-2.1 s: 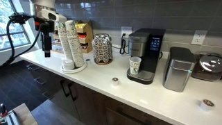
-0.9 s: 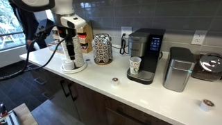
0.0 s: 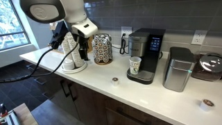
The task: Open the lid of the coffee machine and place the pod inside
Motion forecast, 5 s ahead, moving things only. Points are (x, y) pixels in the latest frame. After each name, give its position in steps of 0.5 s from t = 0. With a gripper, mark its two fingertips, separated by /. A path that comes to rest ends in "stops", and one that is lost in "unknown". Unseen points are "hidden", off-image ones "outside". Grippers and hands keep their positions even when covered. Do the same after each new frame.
coffee machine lid with silver handle: (139, 34) (139, 34) (139, 34) (139, 34) (139, 34) (139, 34) (139, 34) (139, 34) (139, 33) (142, 26) (142, 26)
gripper: (87, 60)/(87, 49) (106, 49)/(105, 37) (120, 41)/(119, 28) (125, 40)/(124, 26) (128, 39)/(127, 26) (134, 40)/(133, 26) (138, 40)/(138, 25) (140, 39)/(141, 24) (141, 33)/(142, 18) (143, 19)/(141, 2) (141, 15)/outside

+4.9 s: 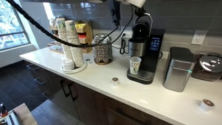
gripper: (144, 12)/outside (132, 27)/(126, 14) (125, 32)/(119, 21) (110, 41)/(103, 31) (104, 54)/(96, 45) (104, 54)/(96, 46) (104, 54)/(96, 46) (113, 61)/(104, 54) (117, 76)/(109, 70) (118, 80)/(110, 75) (118, 81)/(110, 76)

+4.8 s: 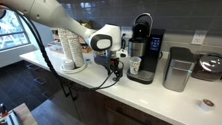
white coffee pod: (115, 82) (115, 82) (115, 82) (116, 81) (117, 77) (119, 71) (121, 62) (124, 53) (128, 39) (132, 37) (136, 35)
gripper: (118, 81)/(110, 76) (119, 82)/(111, 77) (119, 84)/(113, 79) (119, 82)/(114, 79) (120, 79)/(115, 76) (123, 68)/(117, 67) (123, 67)/(117, 65) (129, 49)/(122, 49) (132, 34)/(125, 35) (136, 30)/(129, 31) (139, 32)/(133, 33)

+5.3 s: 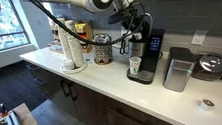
gripper: (142, 32)/(135, 34) (143, 34)/(136, 35) (142, 35)/(135, 36) (142, 36)/(134, 37) (145, 32)/(133, 34) (145, 34)/(132, 36) (146, 37)/(133, 39) (146, 38)/(133, 40) (148, 37)/(135, 39) (150, 35)/(137, 37) (155, 36)/(141, 39)

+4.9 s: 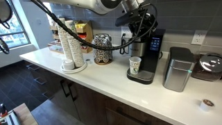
gripper: (155, 35)/(141, 38) (152, 40)/(138, 42) (150, 41)/(137, 42) (149, 39)/(136, 41) (151, 38)/(139, 40) (149, 32)/(136, 35) (144, 30)/(132, 32) (147, 34)/(135, 35) (150, 34)/(138, 36) (152, 34)/(140, 35) (153, 38)/(141, 39)

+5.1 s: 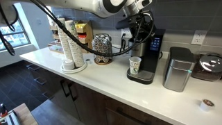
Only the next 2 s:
gripper: (153, 39)/(141, 40) (154, 38)/(141, 40) (152, 26)/(138, 29) (136, 17)/(121, 20) (126, 19)/(111, 22)

